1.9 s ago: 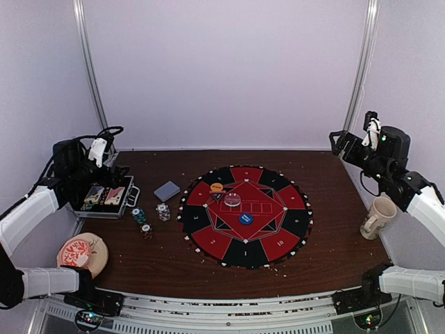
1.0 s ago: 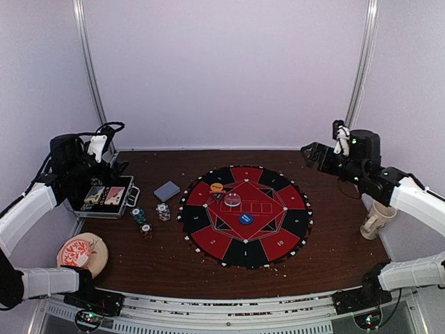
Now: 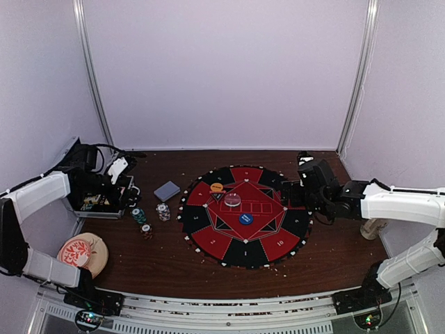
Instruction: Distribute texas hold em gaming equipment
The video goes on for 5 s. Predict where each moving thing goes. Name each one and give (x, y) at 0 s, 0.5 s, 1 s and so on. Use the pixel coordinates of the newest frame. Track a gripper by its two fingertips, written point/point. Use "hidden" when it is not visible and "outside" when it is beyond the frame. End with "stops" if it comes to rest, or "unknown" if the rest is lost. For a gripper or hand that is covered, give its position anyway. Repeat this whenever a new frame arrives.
left gripper: (132, 205)/(138, 197) (140, 211)/(151, 203) stops
right gripper: (283, 205)/(282, 186) (284, 208)/(282, 189) (253, 205)/(251, 187) (226, 206)/(223, 190) (221, 209)/(216, 194) (220, 210)/(215, 195) (223, 212)/(219, 198) (232, 212)/(228, 198) (254, 220)/(249, 205) (267, 228)/(262, 212) (269, 236)/(263, 220)

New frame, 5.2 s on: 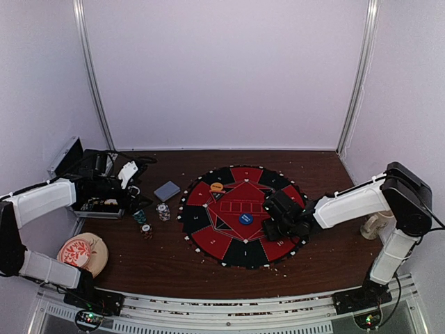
right gripper: (269, 239)/(264, 223) (268, 240)/(263, 223) (268, 241)/(262, 224) (268, 241)/(263, 224) (268, 241)/(262, 224) (264, 237)/(257, 219) (240, 209)/(235, 190) (214, 200)/(210, 182) (210, 209)/(205, 192) (227, 217)/(221, 201) (237, 223)/(232, 206)

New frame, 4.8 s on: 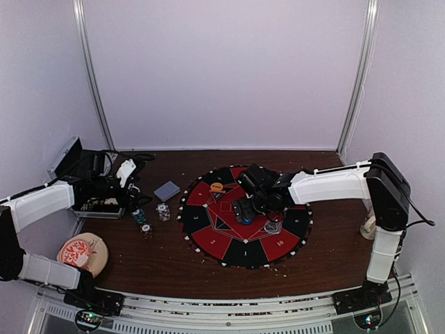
right gripper: (239, 221)/(234, 204) (236, 225)/(230, 208) (237, 226)/(231, 209) (239, 227)/(233, 210) (241, 227)/(235, 210) (242, 226)/(237, 210) (240, 227)/(234, 211) (243, 229)/(238, 213) (245, 228)/(240, 213) (245, 228)/(240, 213) (235, 229)/(230, 215)

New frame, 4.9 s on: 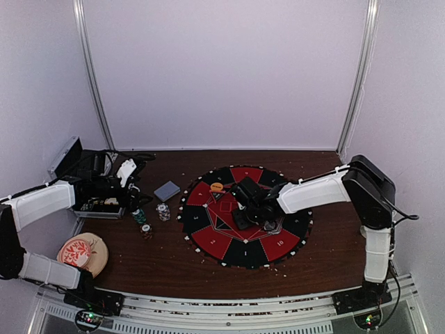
right gripper: (238, 229)/(234, 214) (214, 230)/(208, 216) (212, 231)/(206, 217) (208, 231)/(201, 214) (204, 209)/(198, 191) (206, 193)/(204, 177) (207, 198)/(205, 182) (216, 200)/(214, 185) (234, 195)/(233, 180) (252, 190)/(252, 176) (260, 187)/(259, 171)

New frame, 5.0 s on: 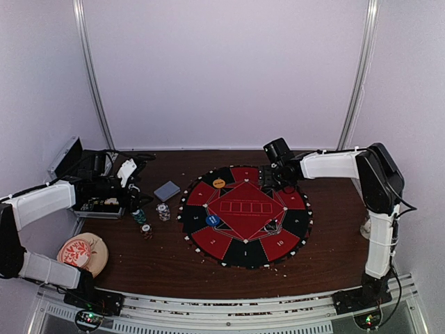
black triangular all-in marker: hidden hidden (259, 178) (262, 172) (260, 171) (251, 172) (233, 172) hidden hidden hidden hidden
right gripper: (261, 187)/(259, 171) (263, 196)/(261, 182) (255, 185)/(254, 173) (262, 179)/(261, 168) (263, 177)/(262, 166) (254, 177)/(254, 166) (239, 184)/(235, 169) (217, 181)/(215, 164) (213, 187)/(210, 170) (214, 192)/(210, 176) (213, 192)/(209, 176)

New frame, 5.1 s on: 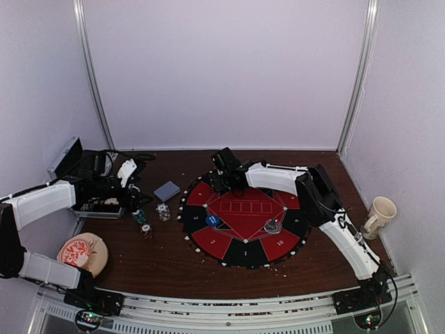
left gripper: (136, 209)/(152, 199) (136, 209)/(152, 199) (136, 209)/(152, 199) (136, 209)/(152, 199) (136, 209)/(152, 199) (136, 209)/(152, 199) (136, 209)/(152, 199) (136, 209)/(152, 199) (138, 209)/(154, 200) (149, 212)/(165, 206) (151, 215)/(166, 210)
right gripper: (213, 191)/(210, 177) (214, 193)/(211, 179) (221, 197)/(218, 183) (236, 203)/(233, 190) (246, 201)/(243, 188) (255, 199)/(254, 185) (260, 198)/(258, 183) (252, 191)/(249, 176) (247, 202)/(242, 183) (251, 214)/(245, 195) (250, 215)/(245, 196)

